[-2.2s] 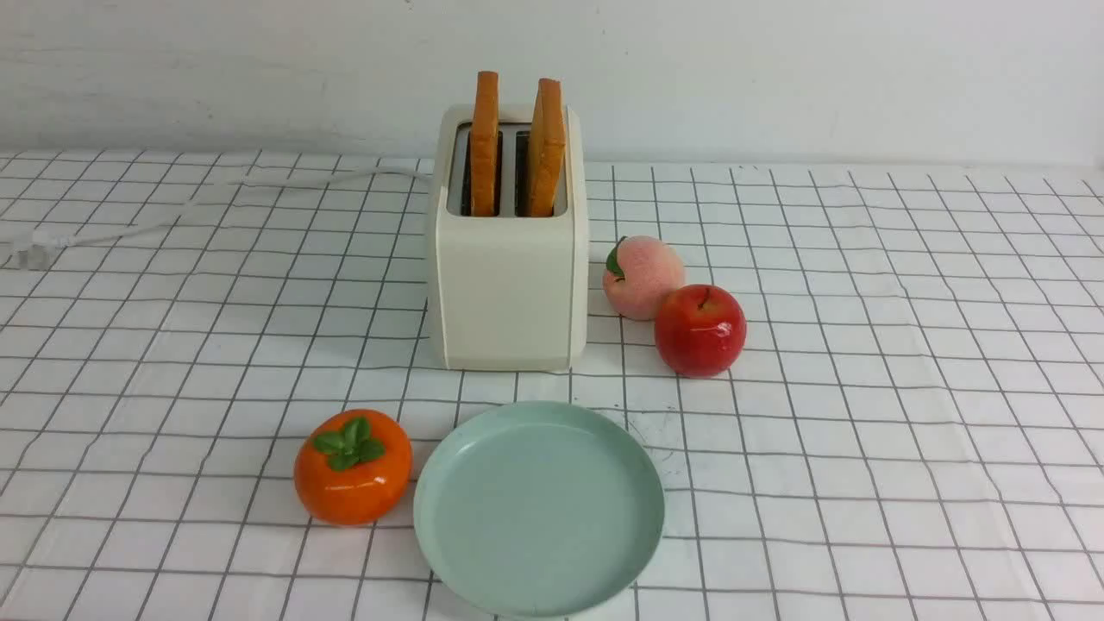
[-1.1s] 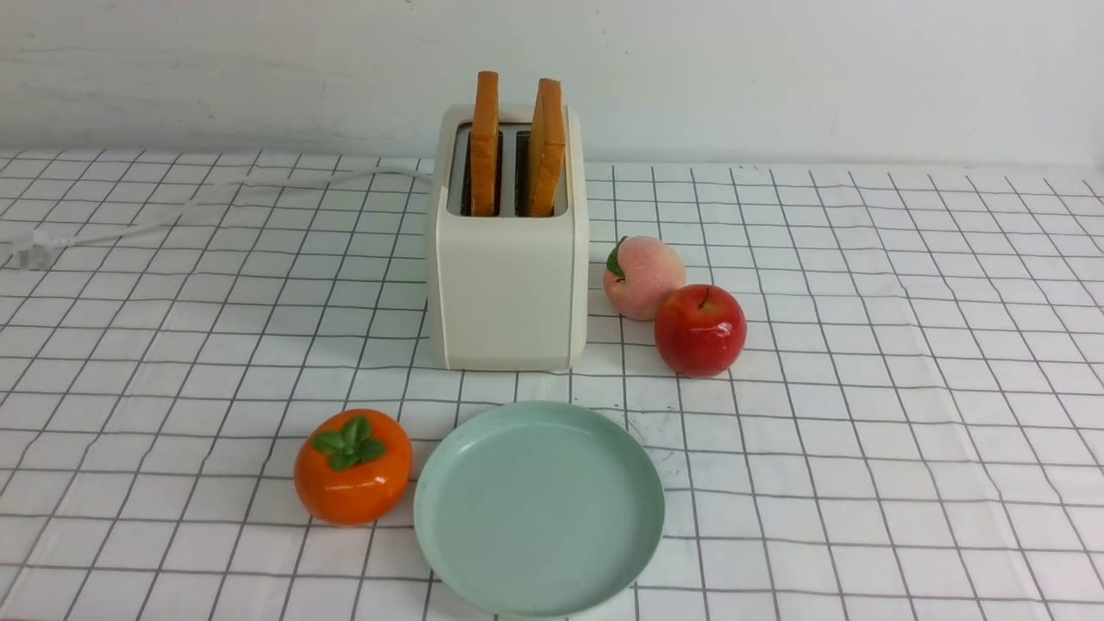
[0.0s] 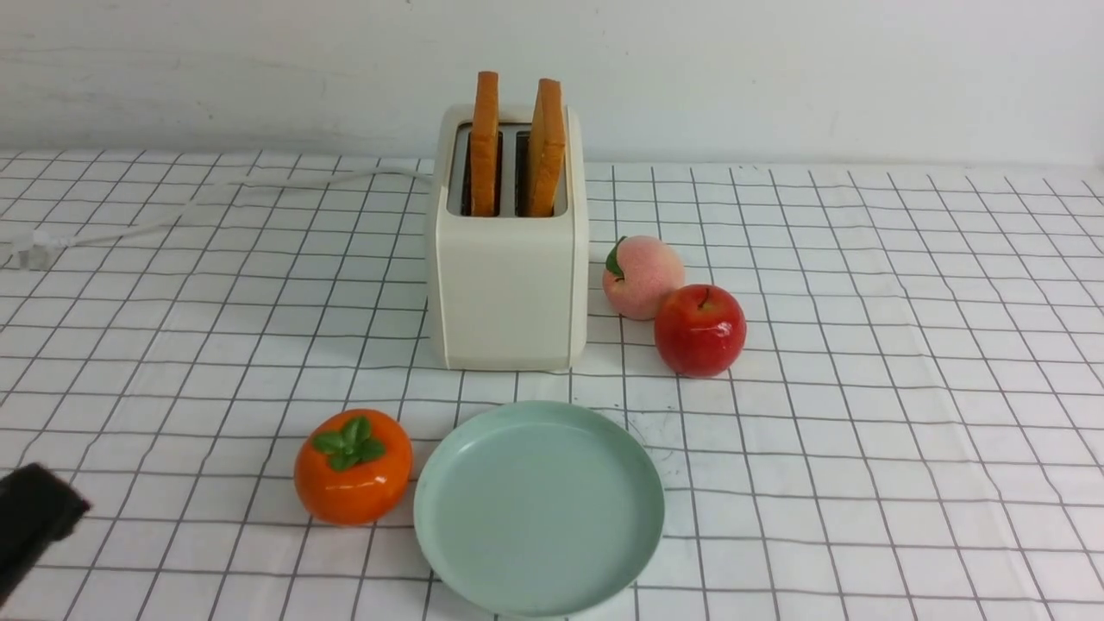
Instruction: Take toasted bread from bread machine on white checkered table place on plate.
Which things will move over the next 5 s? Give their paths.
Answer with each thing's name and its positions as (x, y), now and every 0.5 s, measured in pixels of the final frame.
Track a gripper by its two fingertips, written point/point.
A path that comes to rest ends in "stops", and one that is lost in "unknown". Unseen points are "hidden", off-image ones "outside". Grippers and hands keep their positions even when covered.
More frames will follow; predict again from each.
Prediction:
toast slice: (485, 154) (485, 154) (485, 154) (485, 154) (483, 147) (491, 184) (520, 299) (549, 414) (552, 491) (517, 507) (504, 512)
robot's left gripper: (42, 495)/(44, 489) (248, 340)/(248, 340) (452, 98)/(484, 96) (473, 135)/(518, 137) (478, 143)/(504, 146) (450, 15)/(466, 16) (359, 31)/(380, 28) (560, 456)/(574, 454) (532, 454)/(546, 453) (472, 400)/(540, 413) (473, 385)/(520, 398)

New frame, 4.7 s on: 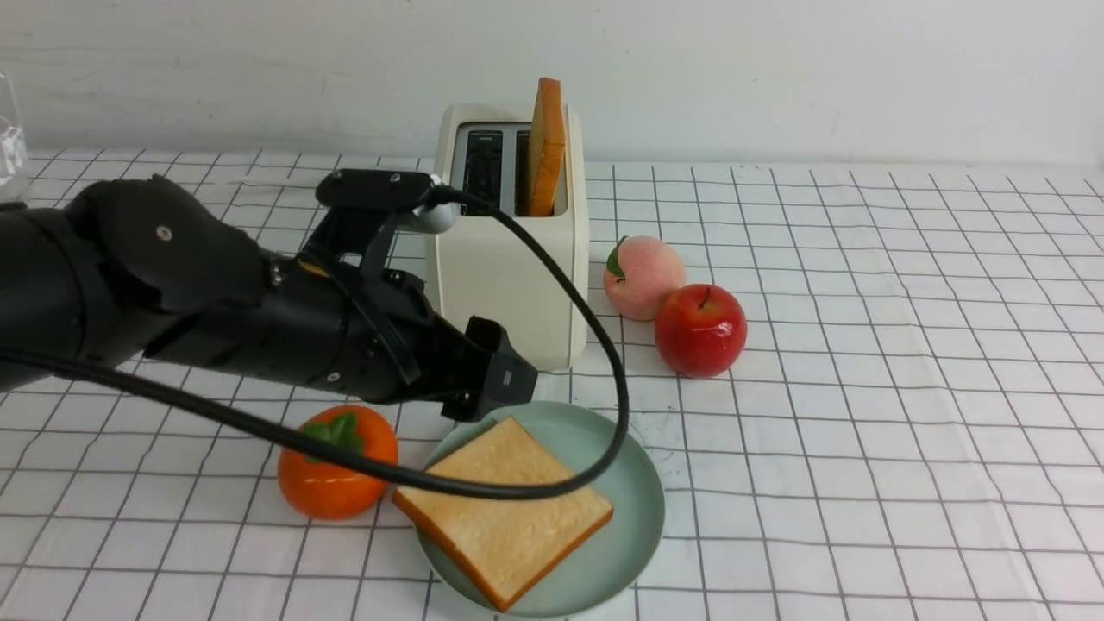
toast slice: (547, 155) (547, 155) (547, 155) (547, 155) (547, 155) (547, 155) (547, 155) (547, 155) (548, 154) (549, 154) (561, 80)
robot's left gripper: (458, 366)/(530, 385) (510, 450)/(512, 451) (460, 493)/(460, 493) (320, 300)/(320, 300) (169, 555)/(169, 555) (172, 526)/(172, 526) (172, 526)/(172, 526) (174, 532)/(174, 532) (174, 533)/(174, 533) (175, 536)/(175, 536) (176, 543)/(178, 544)
robot's right gripper: outside outside outside outside outside outside (782, 273)/(794, 270) (503, 130)/(571, 129) (512, 120)/(561, 119) (537, 137)/(572, 136) (541, 112)/(557, 112)

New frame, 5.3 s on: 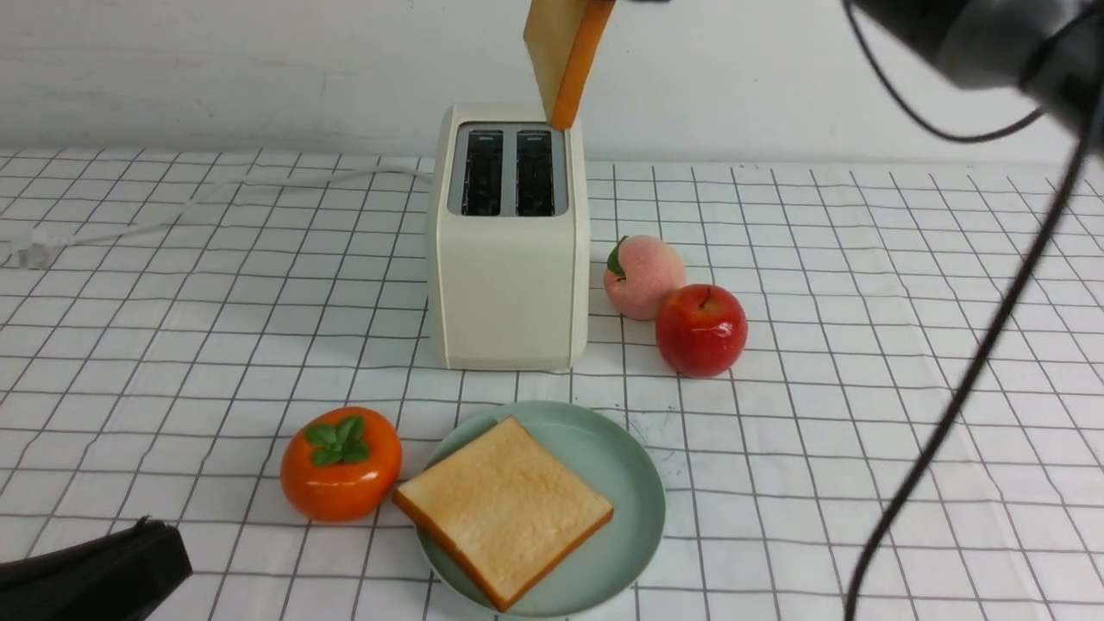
toast slice: (569, 36) (659, 241) (540, 416) (496, 450) (483, 455) (481, 463) (492, 473) (504, 482) (511, 488) stops
robot's right gripper: outside (642, 112)/(663, 108) (561, 407)/(578, 406) (480, 369)/(494, 372) (498, 413)/(510, 417) (513, 425)/(539, 429) (536, 429)/(588, 427) (618, 410)/(647, 410) (990, 524)/(993, 524) outside outside

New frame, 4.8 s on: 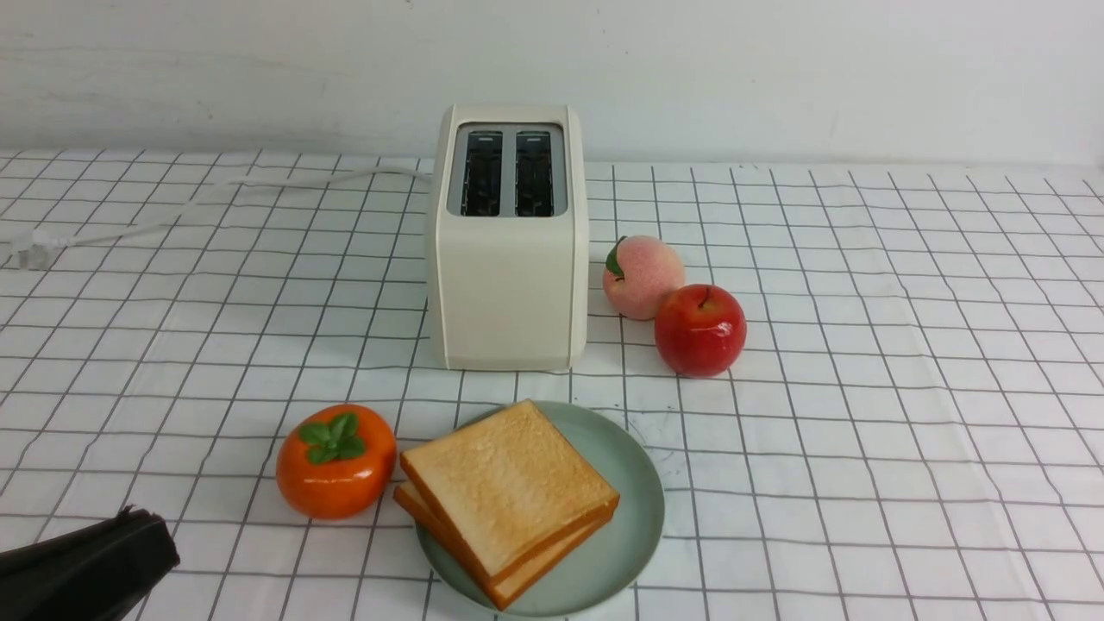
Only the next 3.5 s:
robot's left gripper: (164, 535)/(164, 535) (164, 535)/(164, 535) (163, 536)/(165, 537) (163, 536)/(165, 538) (162, 536)/(166, 538) (11, 590)/(11, 590) outside outside

